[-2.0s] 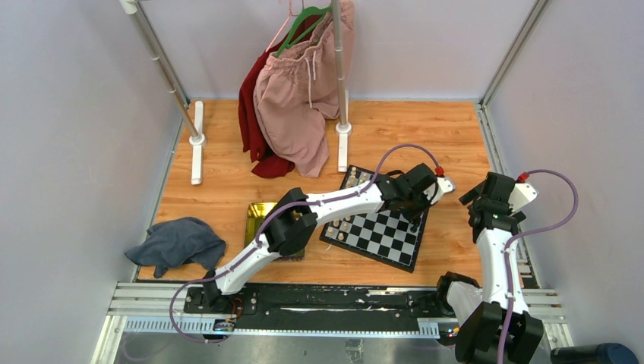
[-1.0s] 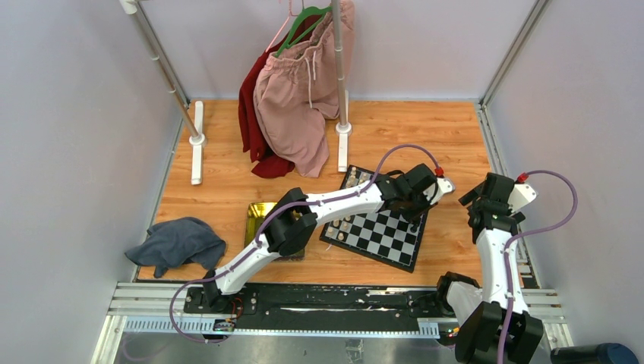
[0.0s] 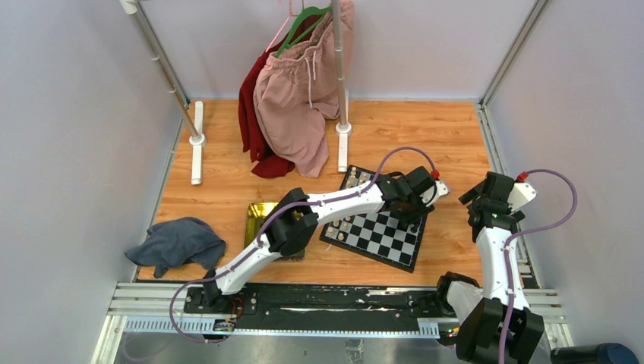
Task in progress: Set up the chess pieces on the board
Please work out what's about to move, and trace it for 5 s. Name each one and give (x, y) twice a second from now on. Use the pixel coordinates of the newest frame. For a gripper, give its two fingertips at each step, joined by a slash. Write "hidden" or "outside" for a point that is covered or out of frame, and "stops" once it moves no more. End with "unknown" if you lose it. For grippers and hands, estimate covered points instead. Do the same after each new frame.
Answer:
left gripper: (409, 224)/(415, 220) (401, 223)/(409, 219) (394, 220)/(401, 216) (399, 219)/(406, 215) (405, 221)/(411, 217) (409, 222)/(415, 218) (408, 222)/(414, 218) (390, 219)/(398, 215) (357, 209)/(368, 202) (313, 233)/(323, 228) (287, 226)/(298, 224)
right gripper: (459, 199)/(470, 208) (458, 199)/(469, 208) (458, 200)/(469, 209) (458, 201)/(469, 210) (458, 201)/(469, 210) (458, 201)/(469, 210) (458, 201)/(469, 210) (460, 198)/(470, 207) (458, 194)/(469, 204) (439, 197)/(452, 206) (432, 198)/(445, 207)

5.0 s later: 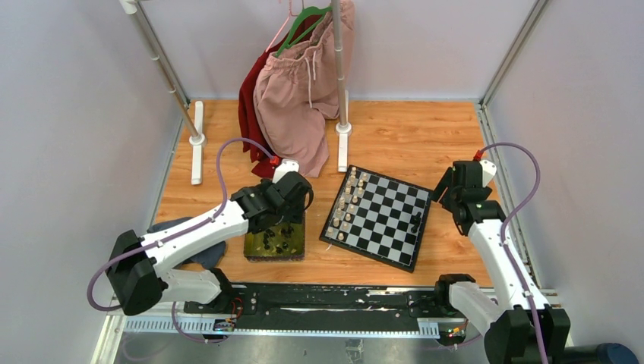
left gripper: (287, 226)/(298, 224) (286, 225)/(296, 224) (286, 224)/(295, 223) (288, 224)/(294, 223) (289, 223)/(294, 222) (288, 215)/(293, 214) (295, 207)/(300, 206) (355, 201)/(360, 198) (385, 207)/(390, 204) (390, 216)/(395, 213) (389, 219)/(396, 216)
right gripper: (432, 198)/(445, 207) (430, 198)/(443, 206) (429, 198)/(442, 206) (429, 198)/(442, 206) (429, 197)/(442, 205) (430, 195)/(443, 204) (433, 194)/(446, 203) (441, 192)/(454, 200) (448, 191)/(461, 199) stops

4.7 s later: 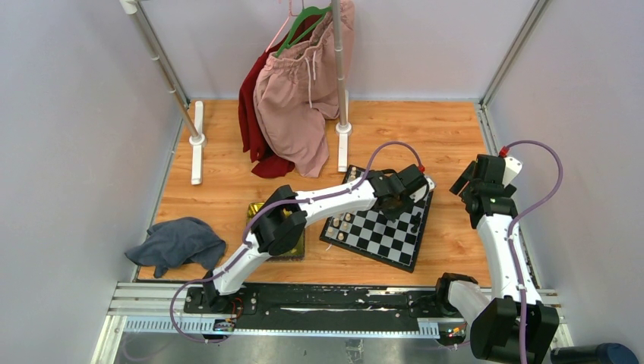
black chess piece: (390, 217) (390, 217) (390, 217) (390, 217) (390, 217) (390, 217) (390, 217) (390, 217) (391, 215) (395, 210) (412, 202)
left gripper: (389, 218)/(394, 215) (389, 219)/(397, 216) (369, 220)/(377, 217) (333, 221)/(342, 218) (305, 225)/(314, 221) (292, 232)/(302, 228) (282, 236)/(292, 233) stops
right gripper: (450, 191)/(463, 199) (448, 192)/(461, 200) (433, 194)/(446, 200) (407, 196)/(420, 200) (389, 202)/(401, 203) (386, 212)/(397, 213) (384, 219)/(394, 219) (387, 218)/(393, 218) (388, 215)/(394, 215) (392, 210)/(398, 210) (409, 201)/(415, 201)

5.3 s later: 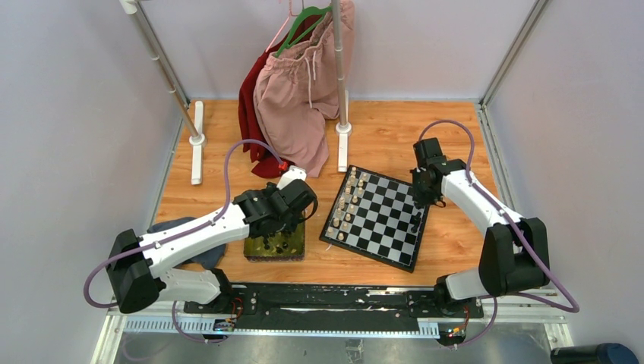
left gripper: (281, 235)/(291, 232) (282, 235)/(292, 232) (283, 235)/(293, 232) (284, 235)/(294, 232) (286, 236)/(296, 233) (286, 238)/(295, 235) (282, 236)/(289, 234) (280, 234)/(285, 232) (279, 230)/(284, 228) (282, 220)/(287, 218) (310, 221)/(315, 219)
right gripper: (417, 206)/(423, 206) (417, 208)/(423, 208) (416, 209)/(423, 209) (415, 208)/(423, 208) (413, 200)/(423, 201) (413, 188)/(423, 190) (413, 186)/(423, 188) (413, 185)/(423, 187) (413, 185)/(423, 187) (416, 183)/(426, 185) (430, 181)/(440, 185)

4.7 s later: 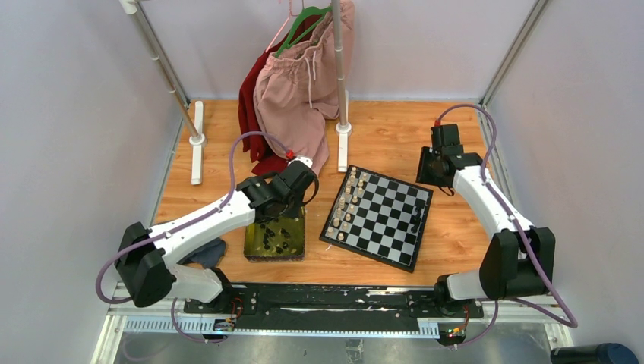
left gripper: (284, 216)/(289, 214) (328, 224)/(333, 222) (373, 237)/(378, 234) (395, 239)/(400, 236) (405, 239)/(410, 236) (409, 239)/(414, 236) (410, 239)/(415, 236) (409, 240)/(415, 237) (409, 243)/(417, 238) (405, 244)/(415, 237) (372, 238)/(386, 227)
right gripper: (418, 182)/(428, 184) (438, 181)/(448, 185) (451, 184)/(461, 191) (454, 188)/(464, 195) (454, 190)/(464, 197) (454, 190)/(464, 197) (453, 190)/(464, 197) (453, 190)/(463, 197) (453, 190)/(464, 197) (453, 190)/(463, 197) (439, 188)/(450, 195)

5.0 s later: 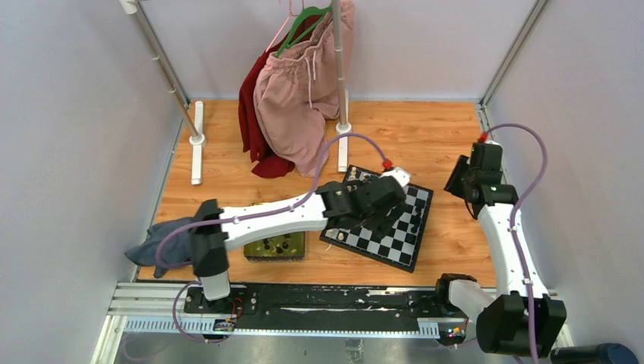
left gripper: (377, 238)/(390, 229) (307, 230)/(324, 201) (255, 211)/(293, 198) (221, 195)/(273, 193) (220, 188)/(272, 186) (214, 181)/(270, 178) (211, 170)/(269, 171) (208, 168)/(267, 171) stops
right gripper: (445, 189)/(456, 196) (367, 182)/(379, 186) (318, 202)/(330, 206) (286, 220)/(298, 225) (280, 230)/(291, 234) (279, 237)/(288, 240) (278, 239)/(286, 242) (278, 239)/(285, 241) (279, 235)/(284, 237) (283, 233)/(288, 235) (286, 231)/(291, 233)

